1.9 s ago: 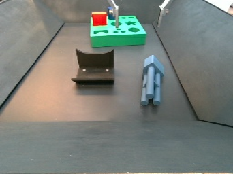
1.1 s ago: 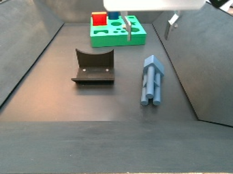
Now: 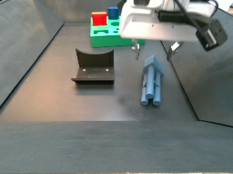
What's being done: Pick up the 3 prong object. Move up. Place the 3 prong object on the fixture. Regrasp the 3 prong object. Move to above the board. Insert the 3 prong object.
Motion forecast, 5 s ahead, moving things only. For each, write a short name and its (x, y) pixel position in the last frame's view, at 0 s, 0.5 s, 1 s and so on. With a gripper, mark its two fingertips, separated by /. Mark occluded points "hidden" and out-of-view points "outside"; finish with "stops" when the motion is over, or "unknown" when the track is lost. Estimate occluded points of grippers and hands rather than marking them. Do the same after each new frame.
blue three-prong object: (152, 78) (152, 78) (152, 79) (154, 79) (157, 81) (158, 79) (159, 68) (160, 60) (162, 51) (165, 41) (168, 31)
gripper: (138, 59)/(165, 60) (139, 67)/(165, 69) (140, 71)/(165, 74) (147, 74)/(158, 76) (150, 75)/(161, 77) (150, 74)/(161, 75) (151, 65)/(162, 66) (151, 59)/(163, 61) (153, 51)/(165, 53) (154, 44)/(167, 45) (157, 34)/(171, 35)

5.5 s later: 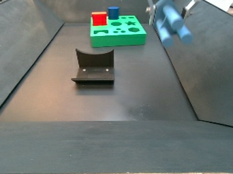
blue three-prong object: (170, 20) (158, 32) (146, 37) (131, 29) (116, 20) (101, 21) (95, 24) (96, 38) (96, 49) (97, 51) (98, 51)
gripper: (158, 23)/(172, 24) (146, 33)/(160, 33) (136, 37)/(150, 37) (126, 34)/(139, 34) (110, 17)/(123, 18) (95, 11)/(108, 12) (89, 10)/(102, 10) (90, 25)/(103, 25) (91, 41)/(103, 41) (91, 41)/(103, 41) (83, 33)/(108, 33)

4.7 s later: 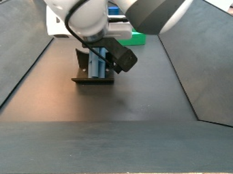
gripper: (84, 41)/(109, 41) (81, 24)/(108, 24) (78, 4)/(107, 4) outside outside outside outside outside outside outside outside

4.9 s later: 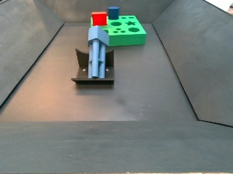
blue three-prong object: (98, 51) (98, 51) (98, 51) (98, 51) (98, 51) (98, 51) (98, 51) (98, 51) (99, 41) (101, 28) (103, 16)
gripper: outside outside outside outside outside (87, 8)/(117, 6) (86, 29)/(114, 27) (86, 44)/(111, 41) (91, 47)/(102, 46) (94, 32)/(106, 31) (97, 13)/(111, 12)

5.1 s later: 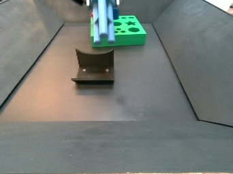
blue three-prong object: (103, 13) hidden hidden hidden hidden hidden hidden hidden (120, 0) stops
gripper: (98, 8)/(111, 8) outside outside outside outside outside outside outside outside outside outside

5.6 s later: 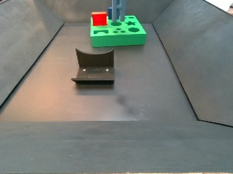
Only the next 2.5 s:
blue three-prong object: (119, 3) (119, 9) (119, 12) (120, 13) (120, 16) (121, 17)
gripper: outside outside/(123, 0) (118, 0)/(124, 3) (118, 2)/(125, 4) (119, 5)/(125, 8) (119, 7)/(125, 10)

